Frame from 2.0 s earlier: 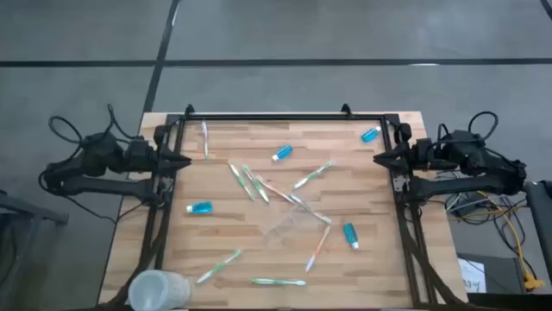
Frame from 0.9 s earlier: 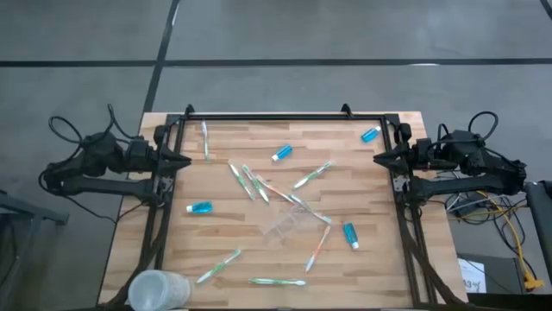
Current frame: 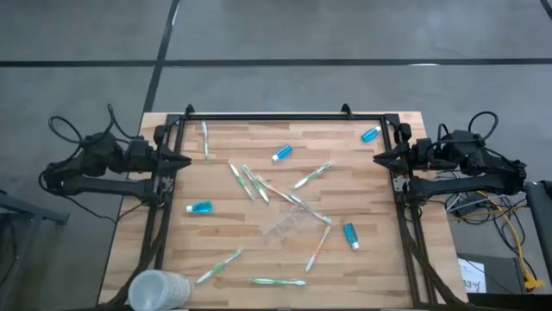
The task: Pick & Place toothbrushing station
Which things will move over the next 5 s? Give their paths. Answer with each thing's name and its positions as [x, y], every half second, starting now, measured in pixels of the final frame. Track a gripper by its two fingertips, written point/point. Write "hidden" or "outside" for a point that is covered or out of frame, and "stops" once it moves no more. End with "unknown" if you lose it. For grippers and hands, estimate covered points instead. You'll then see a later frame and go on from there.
robot's left gripper: [197, 160]/[197, 163] [197, 160]/[197, 163] [197, 160]/[197, 163] [197, 160]/[196, 162] [197, 157]/[197, 159] [196, 143]/[196, 145] [200, 142]/[201, 144] [206, 147]/[206, 149] [204, 156]/[204, 159] [213, 146]/[214, 148] [215, 151]/[216, 153]

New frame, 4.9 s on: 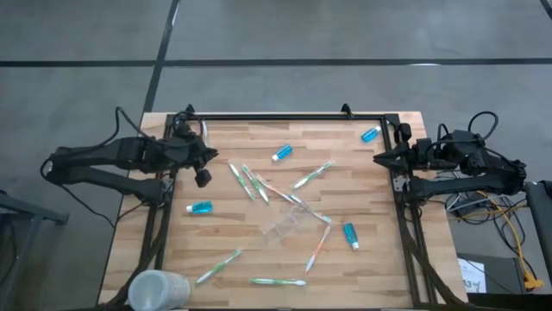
robot's left gripper: [215, 149]/[216, 151] [218, 160]/[219, 162] [212, 174]/[212, 176] [205, 176]/[205, 178] [197, 177]/[200, 183] [211, 184]/[213, 191] [235, 195]/[237, 203] [252, 207]/[254, 215] [261, 215]/[263, 223] [264, 220]/[266, 228] [264, 222]/[266, 229]

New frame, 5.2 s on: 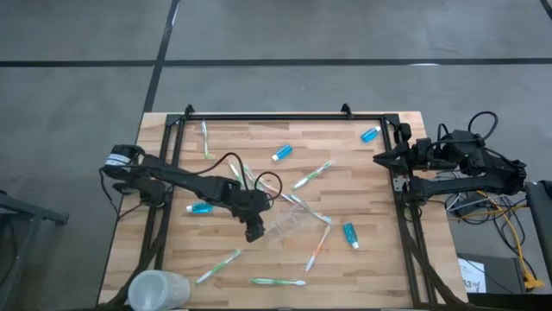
clear plastic toothbrush holder: [287, 224] [287, 224] [283, 228] [279, 232] [274, 218] [270, 214] stops
robot's left gripper: [264, 223]/[266, 230] [264, 226]/[265, 229] [255, 224]/[255, 225] [254, 218]/[254, 219] [248, 207]/[249, 208] [244, 203]/[244, 204] [243, 203]/[243, 204] [241, 201]/[242, 205] [219, 185]/[222, 191] [199, 192]/[204, 199] [183, 199]/[187, 206]

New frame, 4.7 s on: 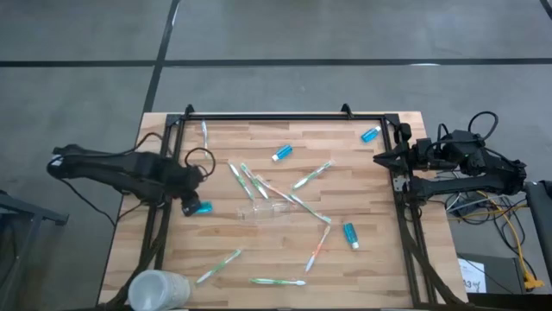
small blue toothpaste tube: [200, 208] [200, 208] [200, 208] [200, 208] [200, 208] [200, 208] [200, 208] [204, 209] [213, 210] [221, 211] [225, 212]
robot's left gripper: [195, 194]/[198, 201] [183, 199]/[187, 206] [188, 198]/[194, 203] [207, 196]/[205, 206] [206, 202]/[207, 210] [207, 202]/[210, 210] [205, 204]/[208, 211] [209, 204]/[212, 212] [219, 205]/[222, 213] [229, 205]/[232, 213] [236, 202]/[238, 210]

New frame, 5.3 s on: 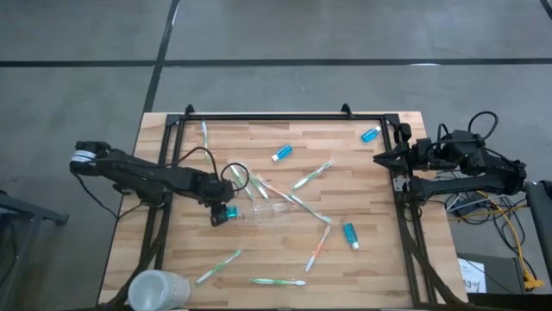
small blue toothpaste tube: [225, 213] [226, 213] [226, 213] [226, 213] [226, 213] [226, 213] [225, 210] [223, 206] [219, 192] [227, 191] [241, 198]
robot's left gripper: [226, 201]/[228, 209] [215, 206]/[218, 213] [217, 210]/[217, 218] [219, 207]/[220, 216] [220, 209]/[221, 217] [219, 210]/[220, 218] [220, 212]/[220, 217] [214, 206]/[215, 211] [206, 188]/[207, 193] [212, 187]/[213, 193] [232, 190]/[231, 196]

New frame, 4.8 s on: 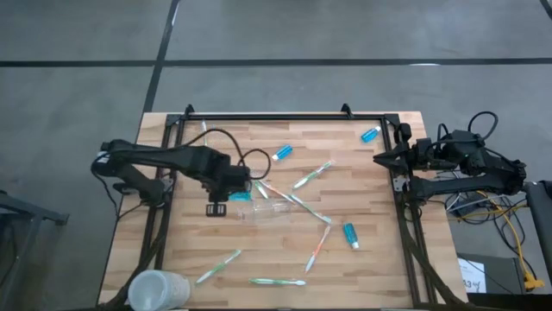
small blue toothpaste tube: [238, 196] [245, 200] [251, 203] [255, 206] [264, 211] [267, 214] stops
robot's left gripper: [226, 189]/[225, 195] [237, 193]/[235, 199] [240, 195]/[239, 200] [243, 195]/[241, 201] [244, 194]/[242, 202] [251, 191]/[250, 200] [254, 183]/[253, 192] [250, 178]/[250, 186] [248, 177]/[248, 185] [244, 174]/[244, 182] [244, 174]/[244, 182]

